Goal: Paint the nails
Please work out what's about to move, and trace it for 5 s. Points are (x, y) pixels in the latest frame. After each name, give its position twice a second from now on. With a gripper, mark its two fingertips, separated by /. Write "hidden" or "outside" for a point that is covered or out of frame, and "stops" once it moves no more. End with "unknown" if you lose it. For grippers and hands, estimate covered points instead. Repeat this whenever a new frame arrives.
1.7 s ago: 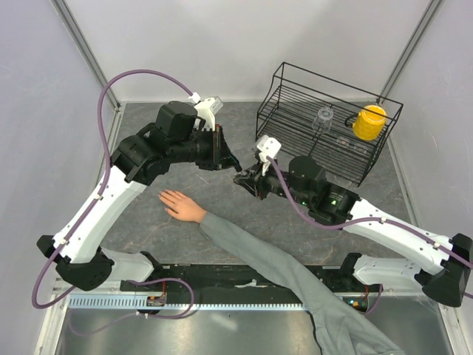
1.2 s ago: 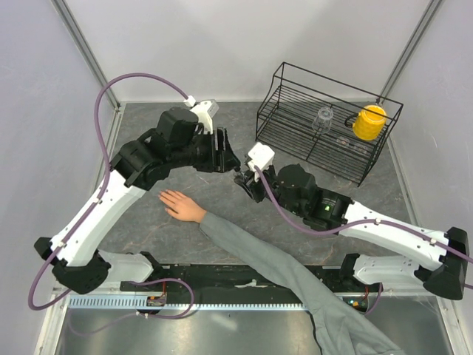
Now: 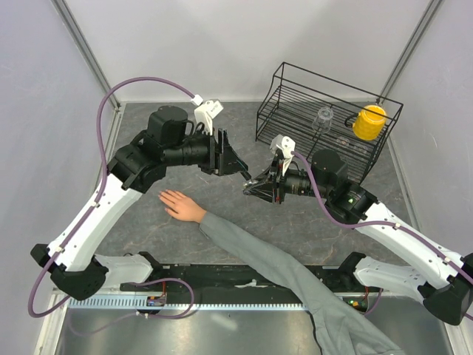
black nail polish brush cap: (245, 175) (246, 176) (245, 175) (241, 171) (241, 172) (241, 172) (240, 170) (238, 168) (220, 166) (179, 176) (151, 183)
small glass nail polish bottle: (250, 184) (250, 185) (249, 185) (247, 186) (247, 186) (247, 186) (248, 186) (248, 186) (258, 182) (266, 171) (275, 144)
robot's left gripper: (238, 164)/(247, 167) (243, 168)/(248, 170) (244, 169)/(246, 169) (239, 163)/(241, 164) (239, 164)/(240, 165) (239, 164)/(240, 165) (239, 163)/(241, 163) (237, 161)/(239, 162) (225, 155)/(227, 155) (170, 168)/(172, 167) (144, 181)/(146, 180)
robot's right gripper: (245, 189)/(247, 185) (245, 189)/(247, 186) (244, 189)/(245, 185) (242, 189)/(243, 186) (242, 189)/(243, 185) (242, 189)/(243, 186) (242, 190)/(243, 186) (242, 190)/(243, 186) (252, 189)/(254, 185) (266, 175)/(269, 172) (264, 153)/(268, 151)

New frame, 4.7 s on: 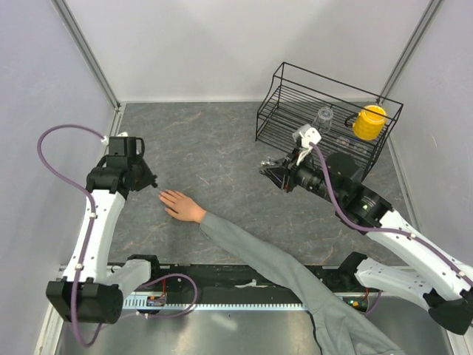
small glass nail polish bottle: (267, 164) (281, 128) (290, 106) (278, 100) (272, 95) (271, 93) stops
robot's left gripper: (150, 180)/(152, 179) (143, 179)/(145, 178) (144, 187)/(146, 185) (145, 182)/(147, 180) (146, 186)/(147, 184) (147, 187)/(149, 186) stops
robot's right gripper: (262, 168)/(265, 165) (277, 130)/(282, 128) (288, 108)/(293, 107) (278, 101)/(282, 99) (271, 95)/(276, 93) (269, 93)/(274, 91) stops

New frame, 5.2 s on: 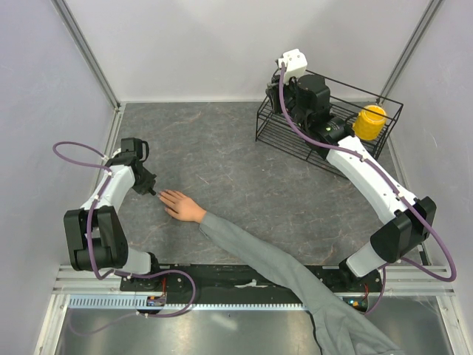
robot's left gripper: (148, 190)/(150, 189) (148, 191)/(150, 189) (146, 187)/(148, 185) (146, 191)/(147, 189) (149, 187)/(150, 185) (149, 188)/(150, 186) (148, 190)/(150, 188) (149, 190)/(150, 188) (139, 178)/(141, 176) (150, 185)/(152, 183) (150, 185)/(151, 183)

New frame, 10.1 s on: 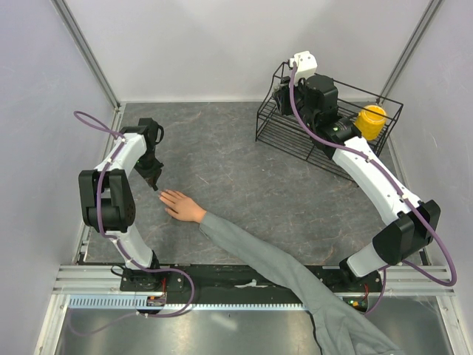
black nail polish brush cap: (154, 187) (154, 189) (154, 190) (154, 190) (154, 189) (154, 188) (154, 188) (153, 187) (150, 180) (165, 162) (187, 161)
small glass nail polish bottle: (278, 92) (278, 92) (278, 92) (278, 92) (277, 92) (277, 92) (277, 92) (277, 92) (277, 92) (279, 98) (274, 138)
robot's left gripper: (151, 185)/(153, 184) (151, 187)/(153, 185) (150, 187)/(152, 186) (150, 188)/(152, 187) (150, 185)/(151, 184) (150, 185)/(152, 183) (151, 186)/(152, 185) (150, 185)/(151, 184) (146, 179)/(148, 178) (164, 151)/(165, 150) (180, 159)/(182, 158)
robot's right gripper: (277, 93)/(281, 92) (277, 93)/(281, 92) (277, 93)/(281, 92) (277, 93)/(281, 92) (277, 94)/(281, 92) (277, 94)/(281, 92) (277, 94)/(281, 92) (277, 93)/(281, 92) (276, 93)/(281, 92) (281, 100)/(285, 98) (271, 153)/(274, 150)

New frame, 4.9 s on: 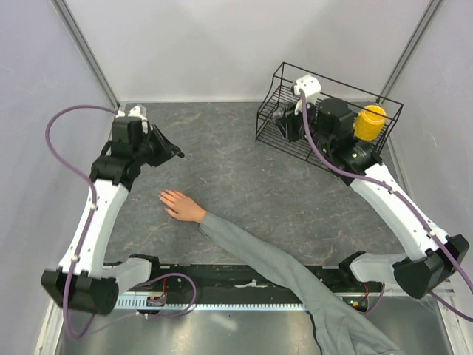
black nail polish brush cap: (180, 155) (204, 175) (224, 188) (237, 195) (240, 195) (239, 195) (238, 195) (239, 196) (240, 197) (241, 199) (243, 200)
small glass nail polish bottle: (279, 115) (264, 193) (255, 201) (249, 205) (247, 209) stops
robot's left gripper: (176, 150)/(178, 149) (200, 169)/(201, 169) (220, 179)/(221, 180) (238, 191)/(239, 192) (239, 189)/(240, 191) (237, 189)/(238, 191) (236, 189)/(238, 191) (237, 190)/(238, 192) (238, 191)/(239, 193) (239, 193)/(240, 194) (243, 195)/(244, 197)
robot's right gripper: (276, 120)/(280, 118) (261, 195)/(264, 191) (249, 206)/(250, 202) (244, 207)/(245, 203) (242, 213)/(243, 208) stops

